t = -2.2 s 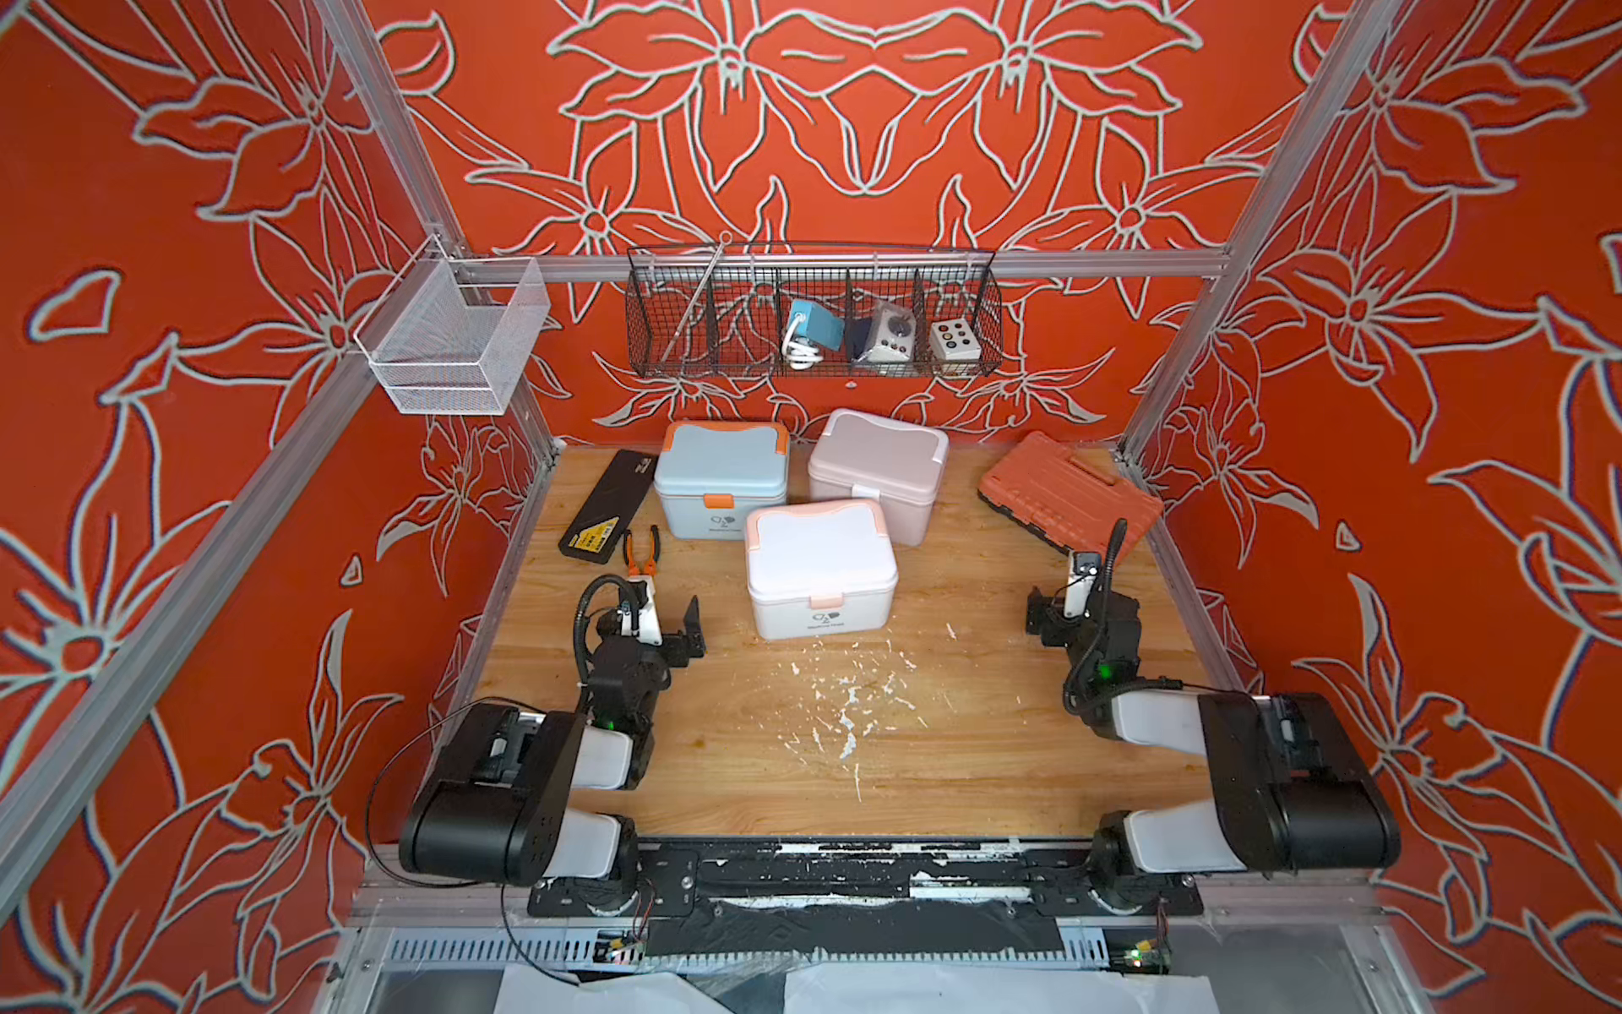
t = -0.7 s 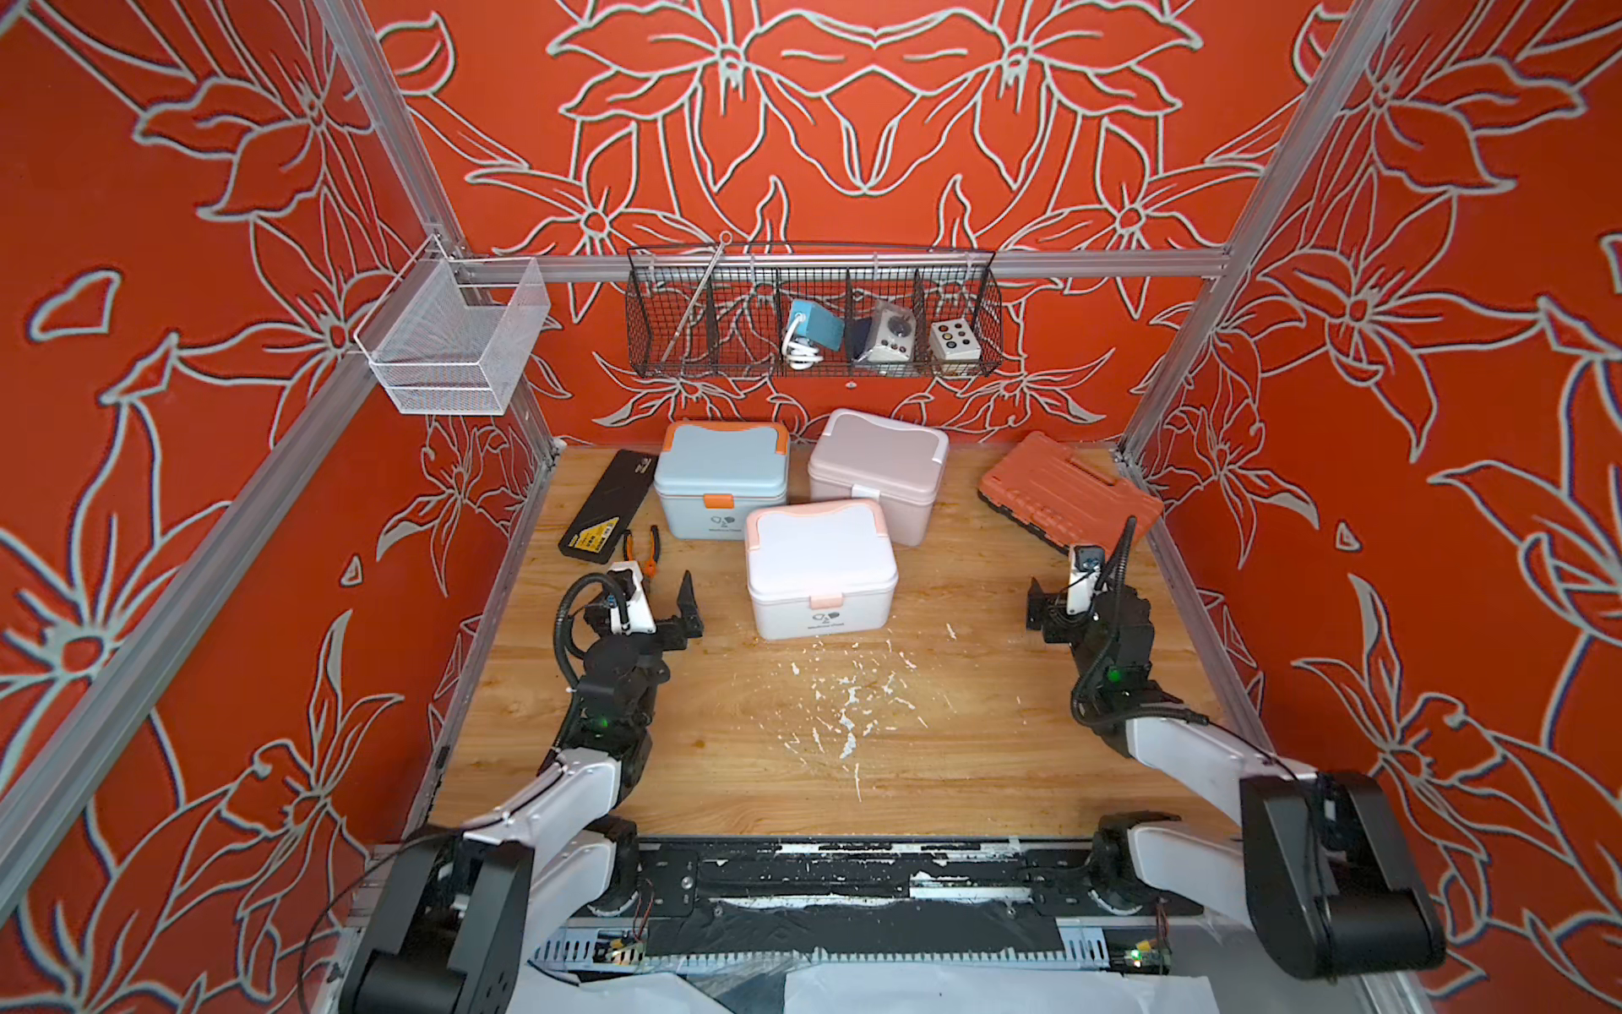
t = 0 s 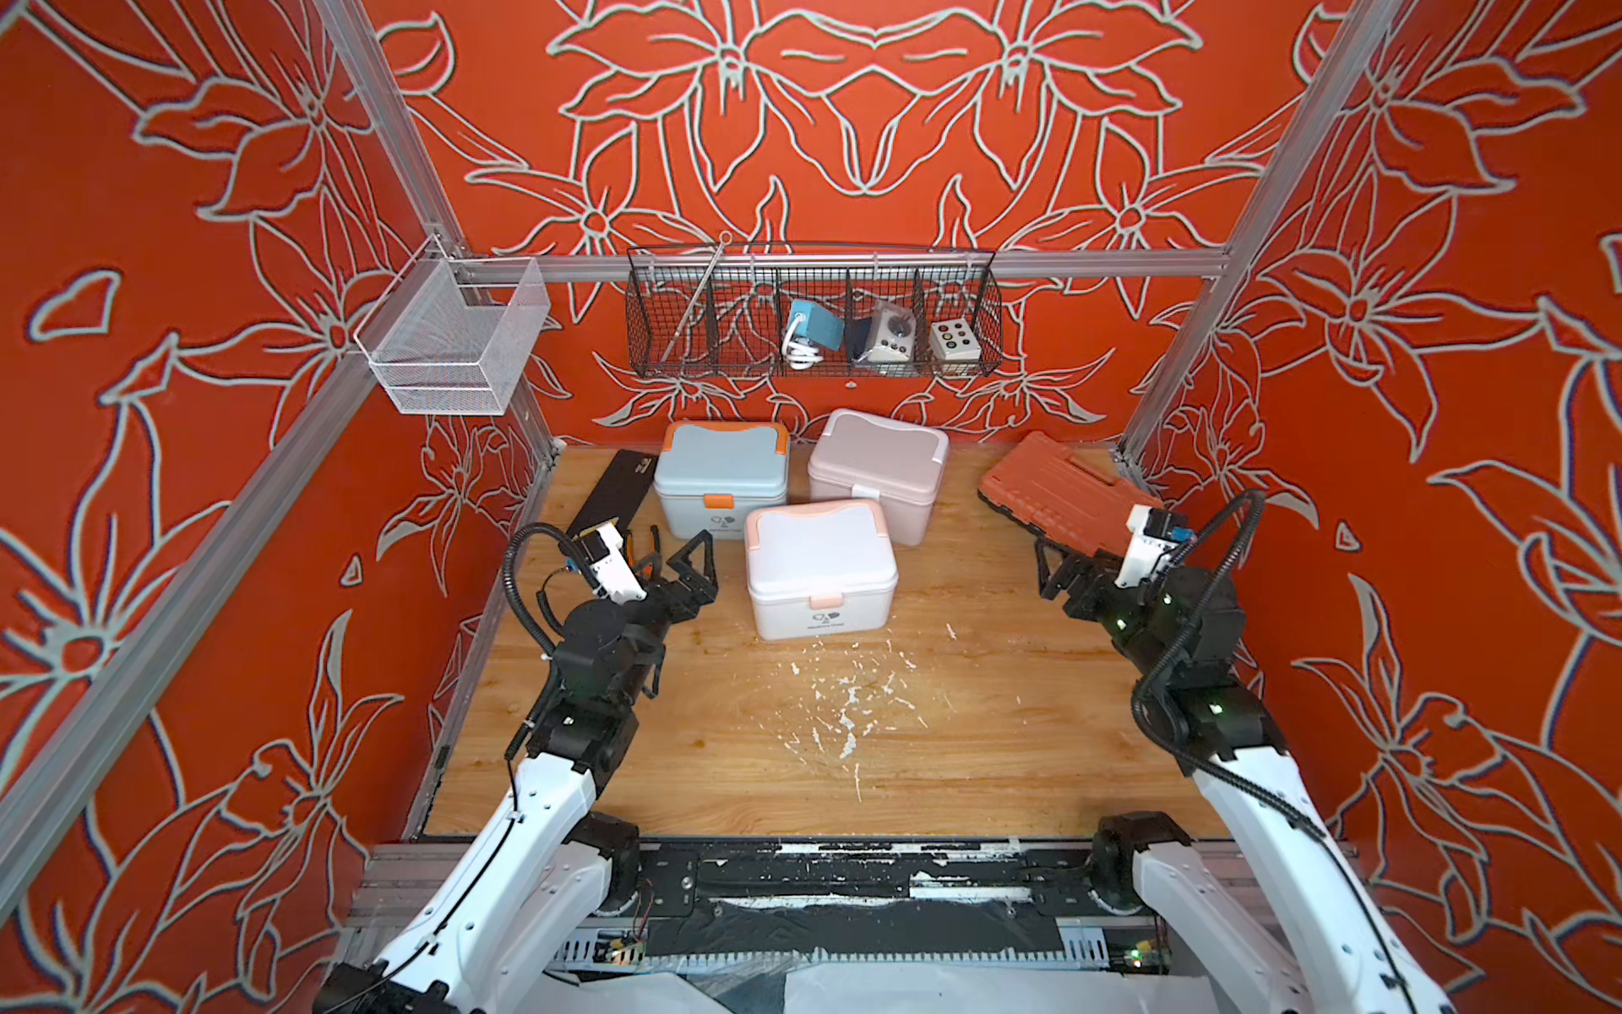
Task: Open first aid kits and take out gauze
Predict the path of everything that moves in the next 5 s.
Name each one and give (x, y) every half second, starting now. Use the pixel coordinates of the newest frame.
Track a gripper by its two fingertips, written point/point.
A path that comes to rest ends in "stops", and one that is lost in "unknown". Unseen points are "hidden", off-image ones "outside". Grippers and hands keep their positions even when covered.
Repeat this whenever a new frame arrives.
white first aid kit with pink trim: (821, 568) (821, 568) (821, 568) (849, 611) (852, 613) (852, 616) (874, 629) (879, 631) stops
robot's left gripper: (659, 553)/(707, 534) (711, 573)/(750, 549) (748, 560)/(783, 536) (776, 585)/(811, 563) (720, 591)/(757, 563) (774, 654)/(808, 629) (816, 641)/(845, 620) (808, 632)/(833, 612) (822, 632)/(836, 611) (826, 634)/(832, 612) (815, 632)/(817, 610)
robot's right gripper: (1036, 540)/(1091, 552) (908, 525)/(944, 538) (857, 564)/(889, 570) (891, 665)/(930, 658) (928, 608)/(984, 605) (868, 567)/(909, 564) (894, 636)/(932, 631) (910, 606)/(961, 601) (877, 600)/(898, 597) (866, 622)/(886, 618) (863, 619)/(882, 614)

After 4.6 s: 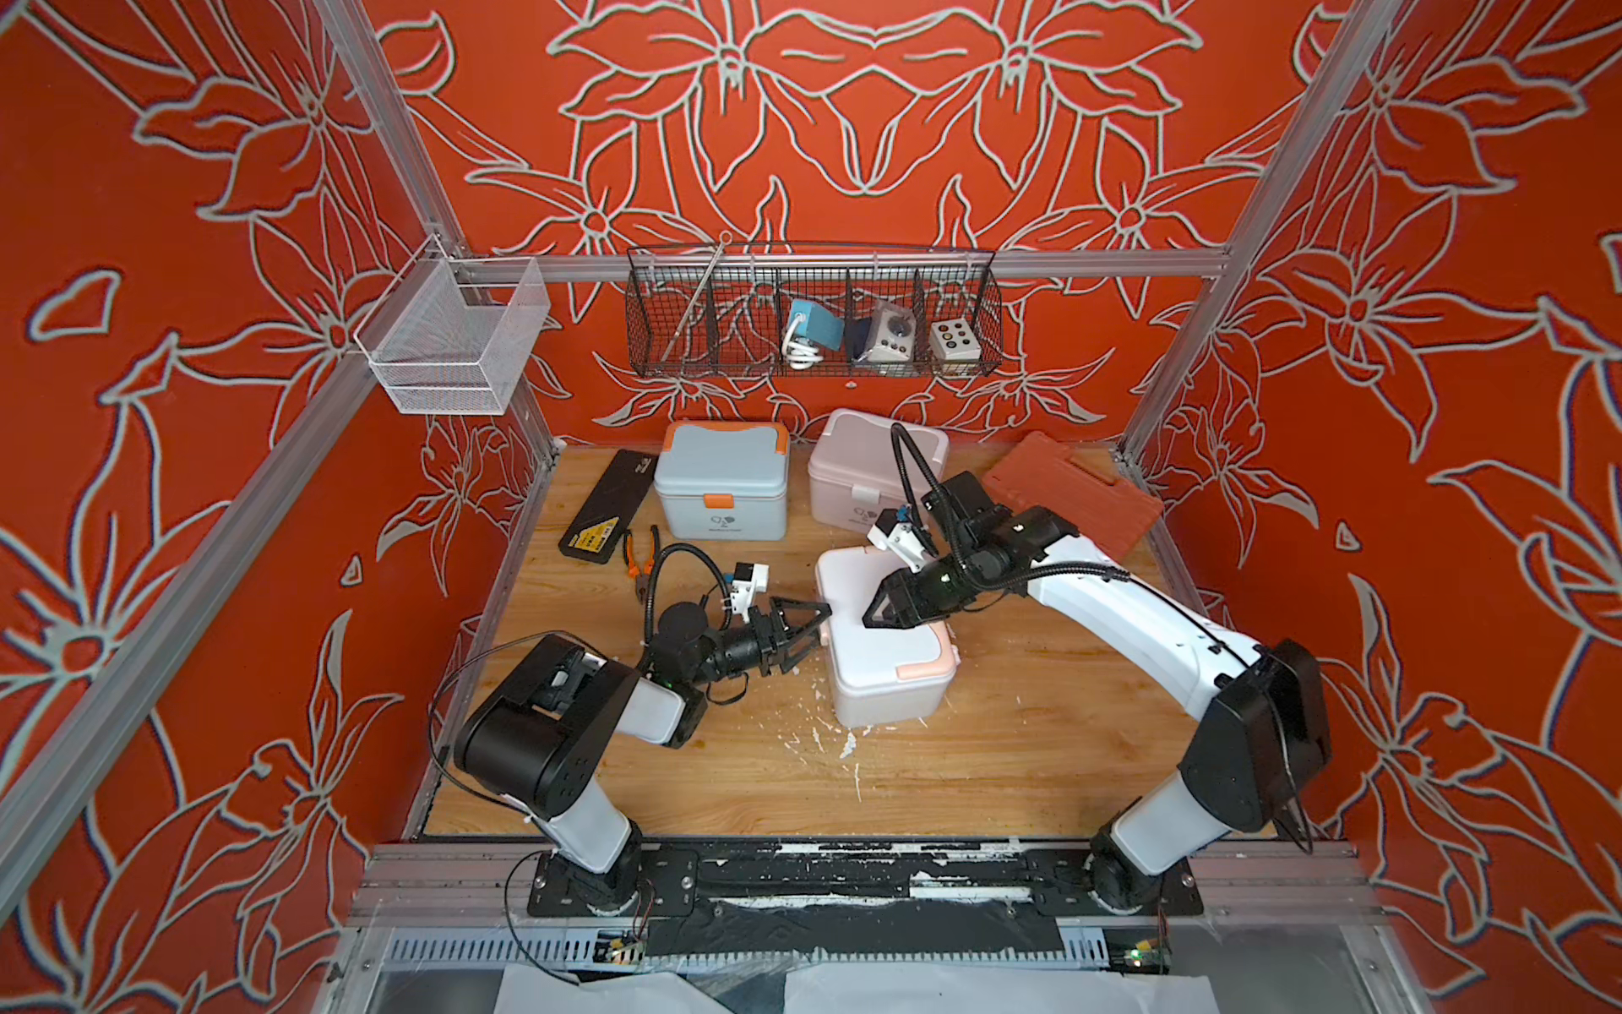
robot's left gripper: (825, 635)/(831, 612) (812, 625)/(812, 605) (801, 630)/(809, 610) (825, 636)/(828, 613) (824, 636)/(825, 609) (816, 639)/(814, 607) (797, 617)/(793, 597) (779, 600)/(814, 590) (781, 622)/(828, 621) (760, 634)/(803, 629) (770, 622)/(801, 618)
robot's right gripper: (866, 623)/(885, 619) (862, 617)/(881, 612) (859, 614)/(879, 609) (855, 615)/(872, 610) (850, 616)/(866, 611) (850, 615)/(865, 610) (847, 608)/(864, 603) (892, 622)/(925, 612) (906, 633)/(941, 623) (907, 632)/(942, 622) (922, 635)/(962, 621)

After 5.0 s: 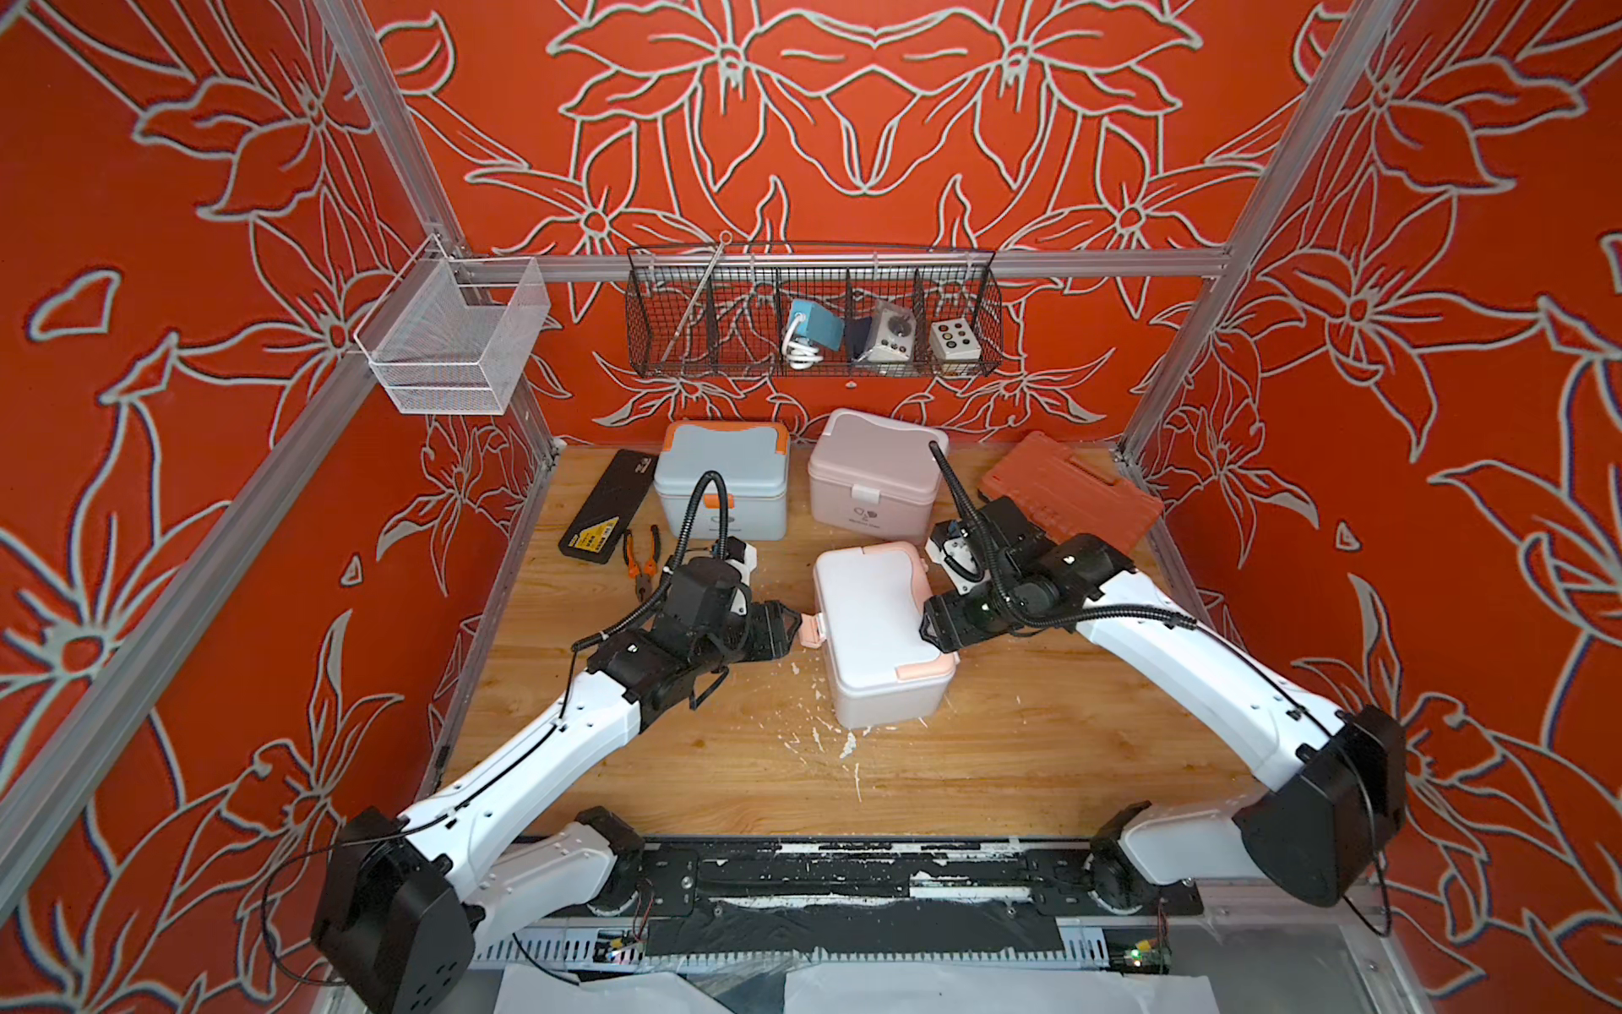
robot's left gripper: (770, 622)/(801, 618) (807, 630)/(837, 625) (795, 634)/(829, 623) (819, 631)/(846, 614) (823, 633)/(850, 615) (826, 623)/(850, 604) (833, 611)/(854, 591) (883, 579)/(905, 564) (956, 568)/(982, 555) (951, 582)/(979, 569) (866, 576)/(904, 568)
robot's right gripper: (922, 635)/(962, 621) (925, 632)/(965, 618) (921, 629)/(971, 614) (921, 617)/(980, 603) (911, 632)/(953, 618) (902, 638)/(943, 624) (899, 627)/(946, 613) (930, 598)/(981, 583) (947, 597)/(995, 581) (938, 601)/(984, 587) (944, 605)/(989, 593)

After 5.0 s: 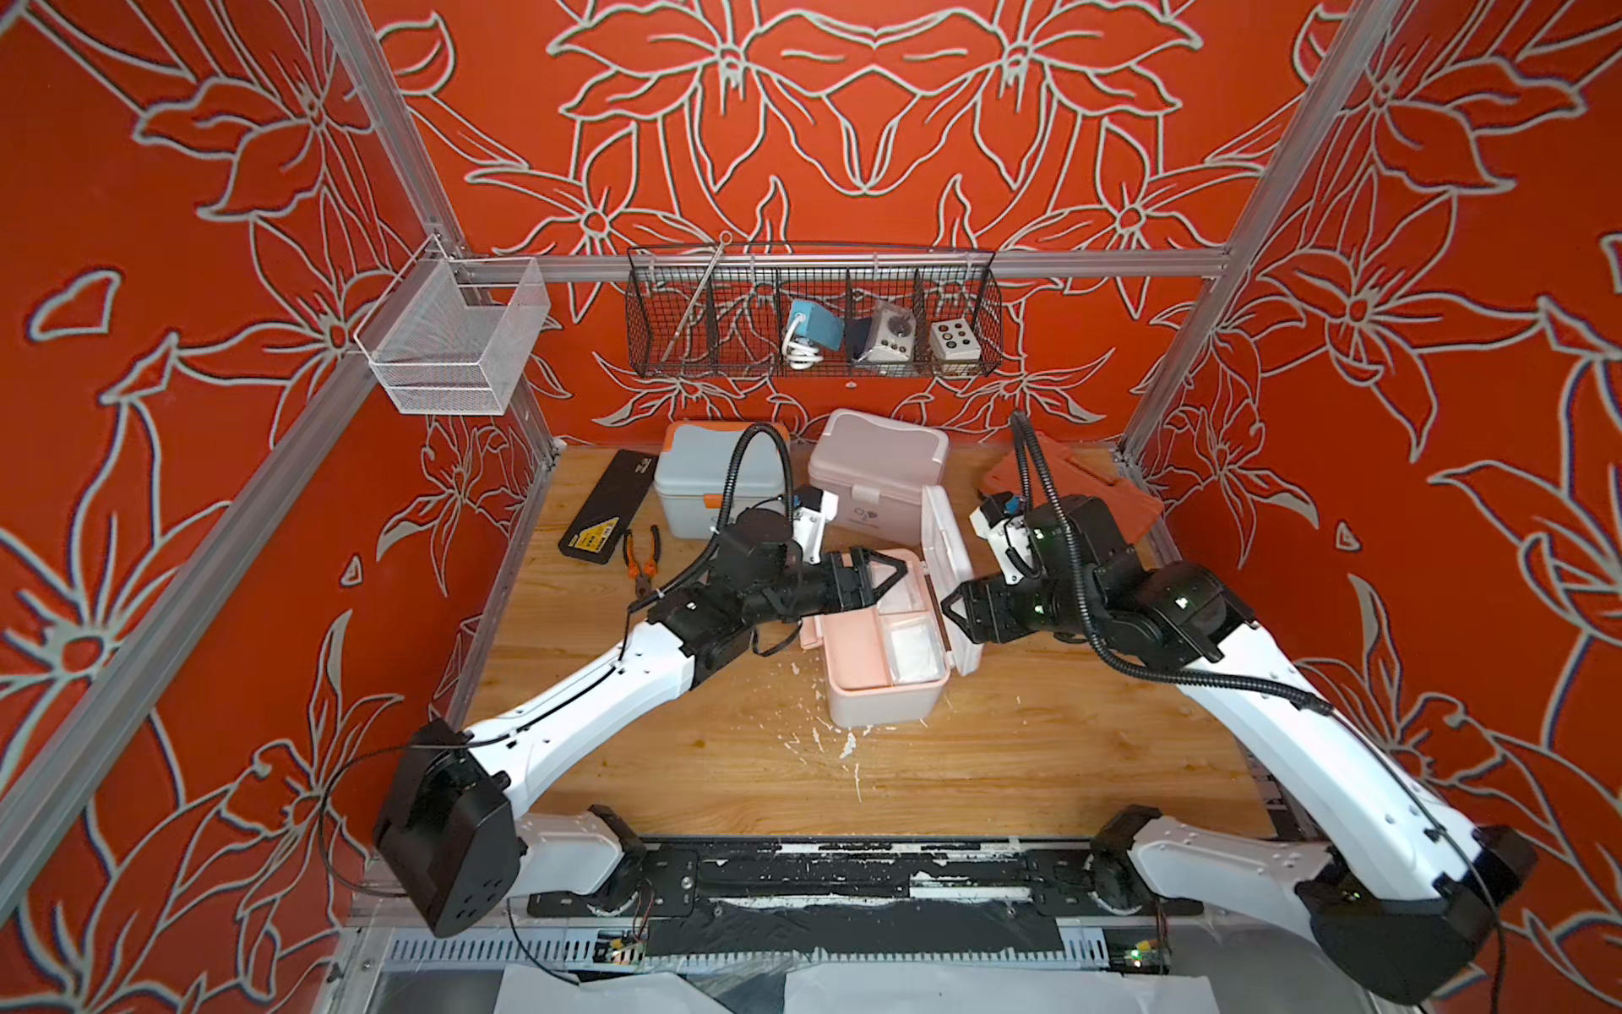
white gauze packet: (895, 586) (895, 586) (895, 586) (895, 586) (895, 586) hidden hidden hidden (806, 575) (744, 588) (698, 603)
robot's left gripper: (865, 576)/(904, 568) (791, 606)/(840, 599) (781, 613)/(829, 608) (778, 580)/(840, 576) (835, 564)/(888, 564) (857, 577)/(887, 582) (870, 588)/(881, 590) (876, 586)/(879, 587) (840, 554)/(843, 554) (710, 561)/(713, 560) (675, 591)/(677, 590)
robot's right gripper: (944, 605)/(989, 593) (968, 601)/(1016, 590) (1003, 602)/(1049, 604) (1002, 602)/(1043, 610) stops

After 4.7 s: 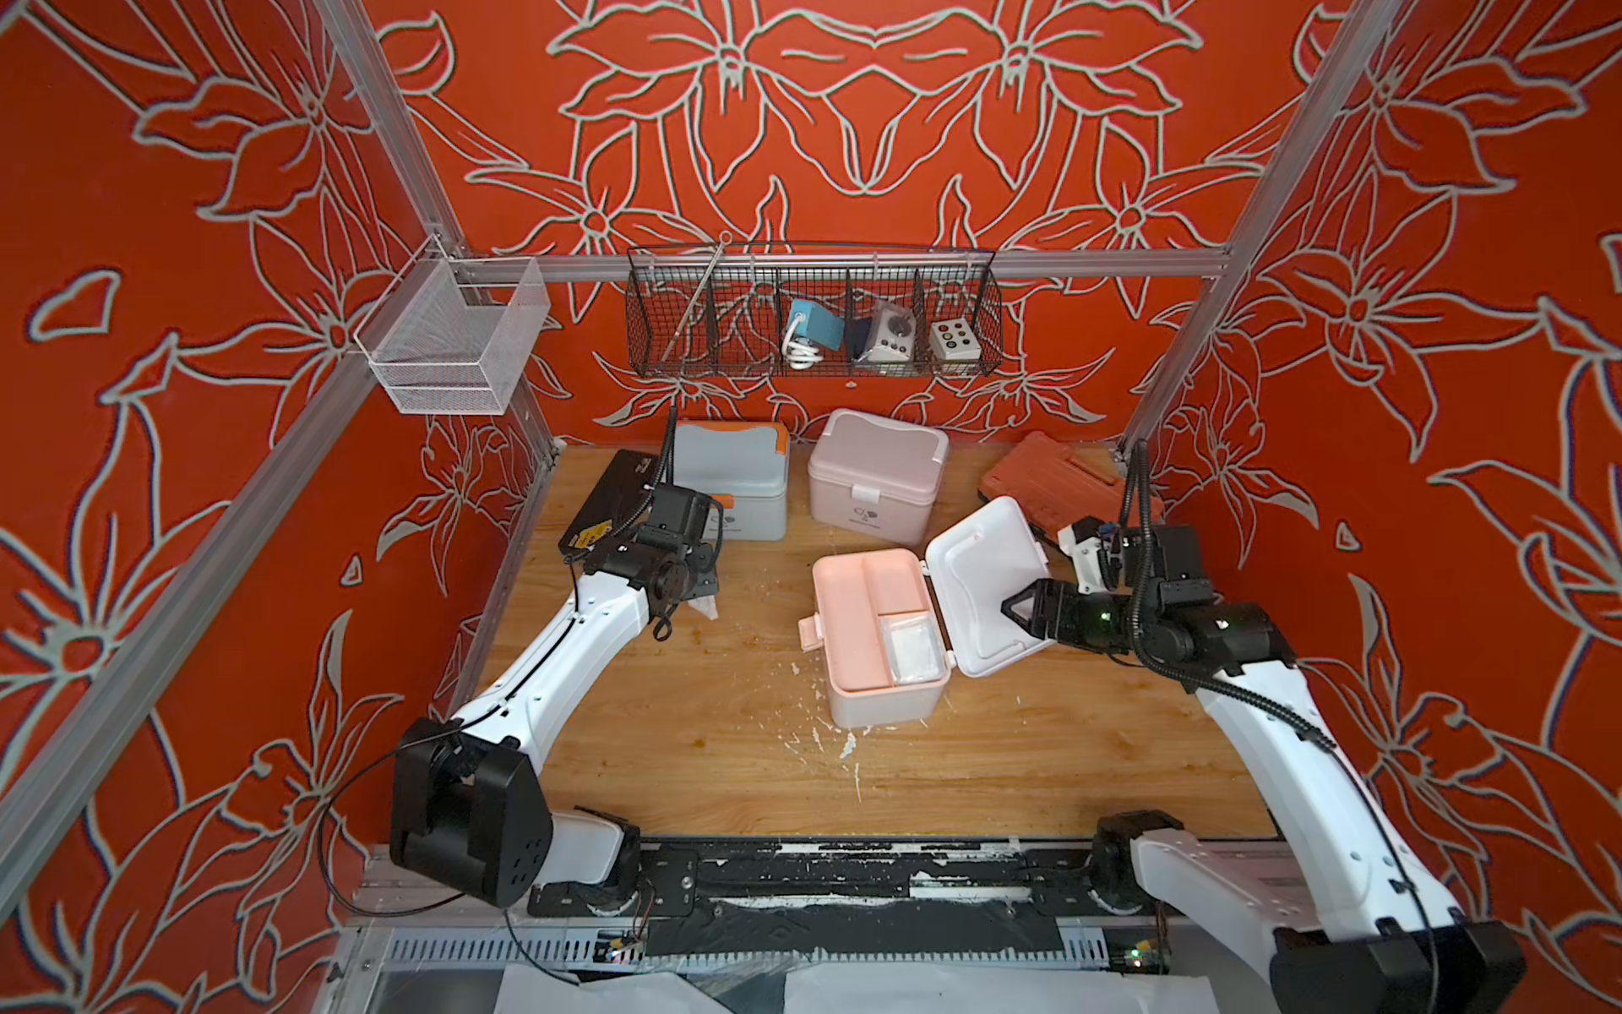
white gauze packet: (702, 596) (696, 608) (690, 619) (684, 631) (682, 631) hidden (682, 631) stops
white gauze packet: (912, 651) (912, 651) (912, 651) (912, 651) (912, 651) (912, 651) (912, 651) (912, 649) (895, 636) (810, 609) (700, 603)
robot's left gripper: (682, 573)/(686, 573) (670, 601)/(673, 601) (657, 625)/(660, 625) (628, 611)/(688, 605) (740, 564)/(799, 558) (859, 642)/(902, 650) (875, 668)/(896, 672) (893, 664)/(896, 665) (880, 636)/(883, 637) (786, 578)/(789, 578) (652, 583)/(655, 582)

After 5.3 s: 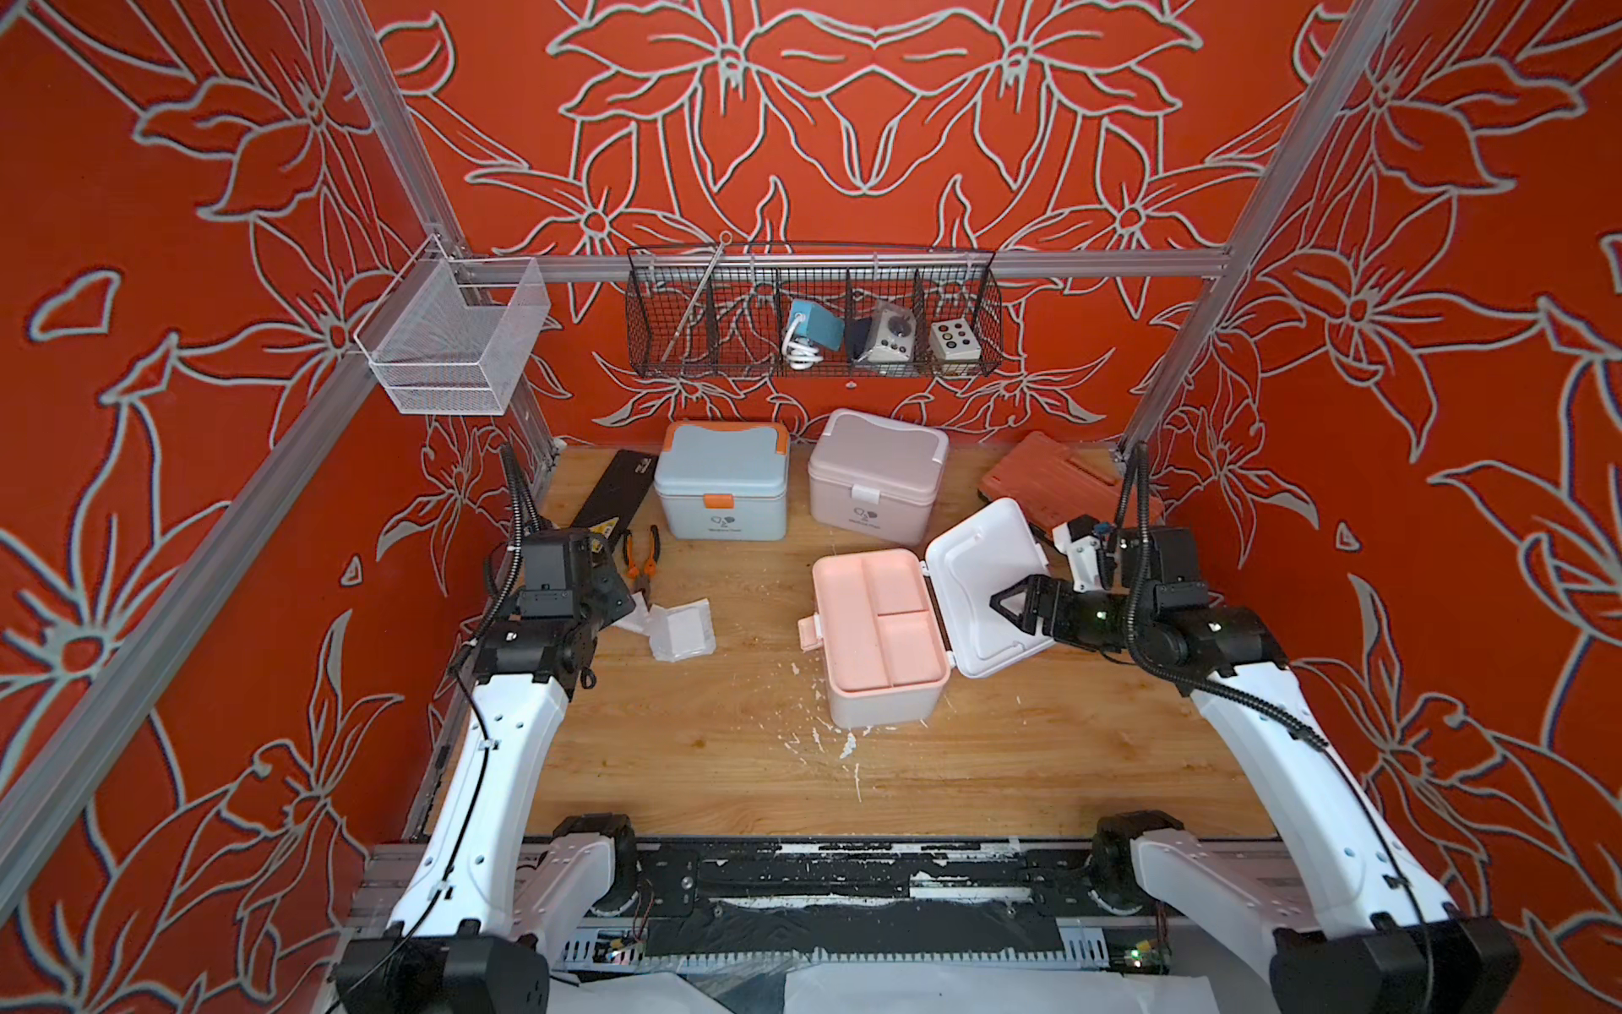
robot's left gripper: (596, 590)/(599, 588) (591, 616)/(594, 614) (590, 620)/(592, 618) (586, 625)/(589, 624) (577, 620)/(579, 619) (548, 637)/(593, 603) (616, 572)/(673, 545) (715, 580)/(772, 568) (775, 592)/(834, 590) (750, 602)/(812, 599) (742, 638)/(801, 633)
robot's right gripper: (992, 601)/(1030, 613) (987, 600)/(1023, 612) (985, 598)/(1021, 611) (985, 598)/(1021, 611) (985, 598)/(1021, 611) (985, 599)/(1021, 611) (997, 604)/(1044, 620) (1022, 594)/(1083, 611) (1007, 603)/(1061, 614) (923, 629)/(970, 620) (871, 593)/(910, 580)

